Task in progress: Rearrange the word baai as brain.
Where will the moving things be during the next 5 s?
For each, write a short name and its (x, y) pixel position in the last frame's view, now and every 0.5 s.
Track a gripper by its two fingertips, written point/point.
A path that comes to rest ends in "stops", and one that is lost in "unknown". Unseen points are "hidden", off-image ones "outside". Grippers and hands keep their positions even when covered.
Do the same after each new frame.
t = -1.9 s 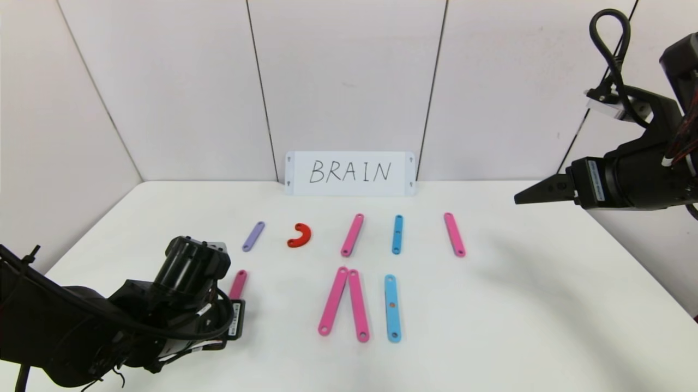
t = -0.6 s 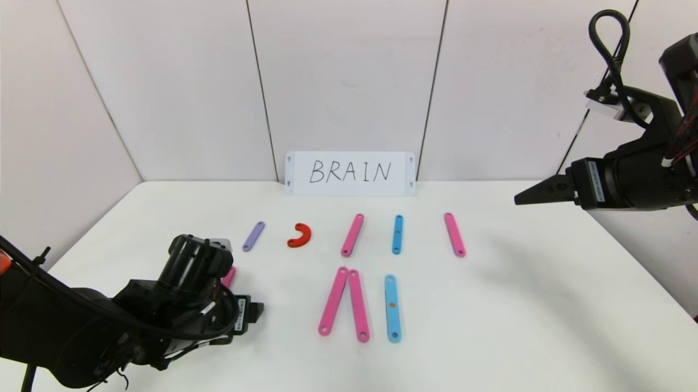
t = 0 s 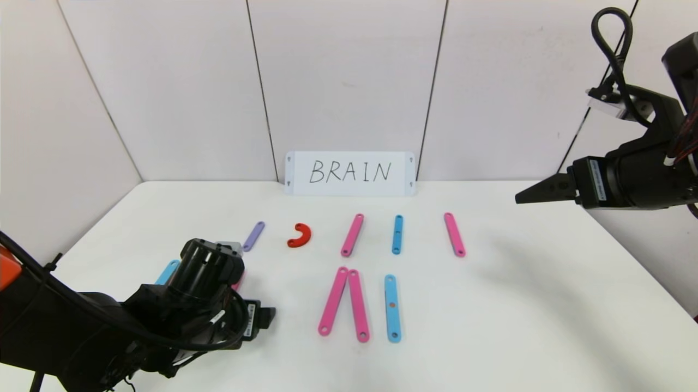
robot's left gripper: (218, 308)/(269, 312) (216, 307)/(267, 309) (219, 306)/(271, 308) (221, 290)/(271, 290) (227, 248)/(276, 248) (266, 220)/(310, 224) (279, 221)/(320, 227) (283, 226)/(323, 233) stops
robot's right gripper: (525, 197)/(581, 199) (525, 197)/(581, 199) (525, 197)/(581, 199) (525, 197)/(581, 199) (524, 196)/(580, 198) (520, 198)/(575, 200) (515, 199)/(570, 201) stops

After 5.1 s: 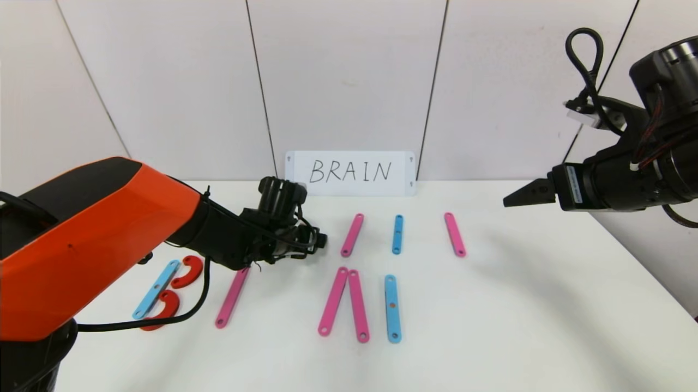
robot's left gripper: (285, 231)/(322, 237) (297, 234)/(310, 236) (300, 234)/(306, 235) (298, 234)/(299, 234) (293, 229)/(294, 229) (273, 218)/(274, 218) (272, 221)/(273, 221) (272, 221)/(273, 221) (259, 222)/(280, 223) (245, 220)/(287, 222) (250, 224)/(291, 226)

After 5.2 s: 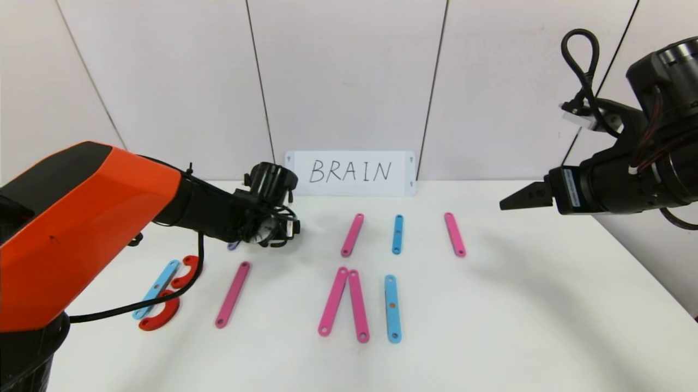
robot's left gripper: (250, 227)/(291, 227) (252, 230)/(293, 225) (251, 229)/(292, 224) (251, 230)/(292, 225) (254, 231)/(291, 226) (268, 229)/(277, 228) (270, 229)/(277, 228) (270, 228)/(276, 228) (275, 229)/(282, 229) (271, 247)/(278, 247) (267, 263)/(275, 264)

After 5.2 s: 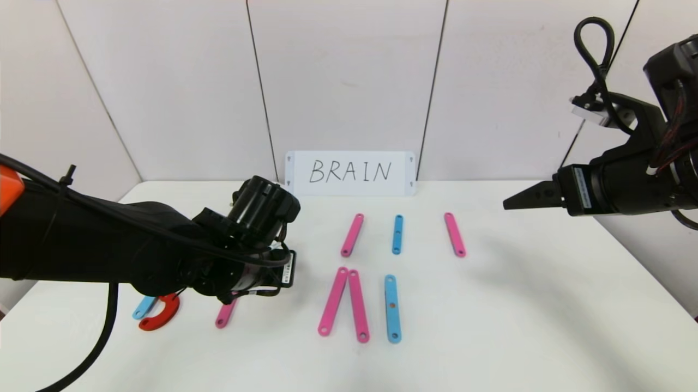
robot's left gripper: (266, 264)/(274, 265) (267, 269)/(275, 269) (260, 274)/(268, 274) (261, 274)/(269, 274) (261, 274)/(268, 274) (261, 274)/(268, 275) (261, 273)/(268, 273) (254, 273)/(274, 275) (243, 266)/(292, 269) (216, 239)/(265, 241) (214, 225)/(257, 227)

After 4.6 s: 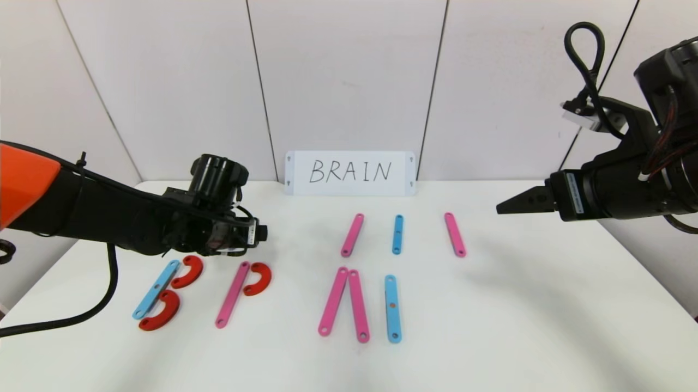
short purple strip: hidden (240, 235) (240, 235) (240, 235) (240, 235) (241, 235) hidden hidden hidden hidden (224, 274)
robot's left gripper: (214, 232)/(262, 233) (213, 226)/(256, 228) (216, 230)/(256, 230) (215, 232)/(255, 233) (216, 235)/(256, 237) (221, 235)/(253, 237) (235, 236)/(241, 237) (238, 236)/(243, 236) (236, 221)/(242, 221) (221, 226)/(228, 225) (220, 259)/(228, 258)

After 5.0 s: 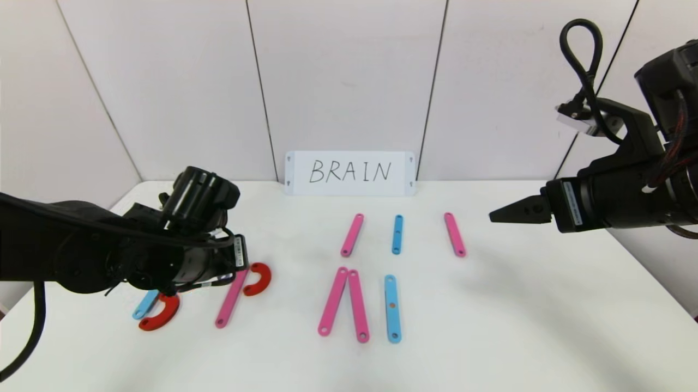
short purple strip: (224, 274) (239, 300) hidden hidden hidden hidden hidden hidden hidden hidden hidden
robot's left gripper: (220, 259)/(228, 258) (235, 282)/(243, 281) (237, 305)/(245, 302) (244, 310)/(252, 308) (238, 318)/(247, 316) (239, 321)/(247, 318) (240, 323)/(248, 320) (246, 320)/(253, 317) (244, 320)/(252, 318) (240, 320)/(248, 317) (233, 324)/(264, 315)

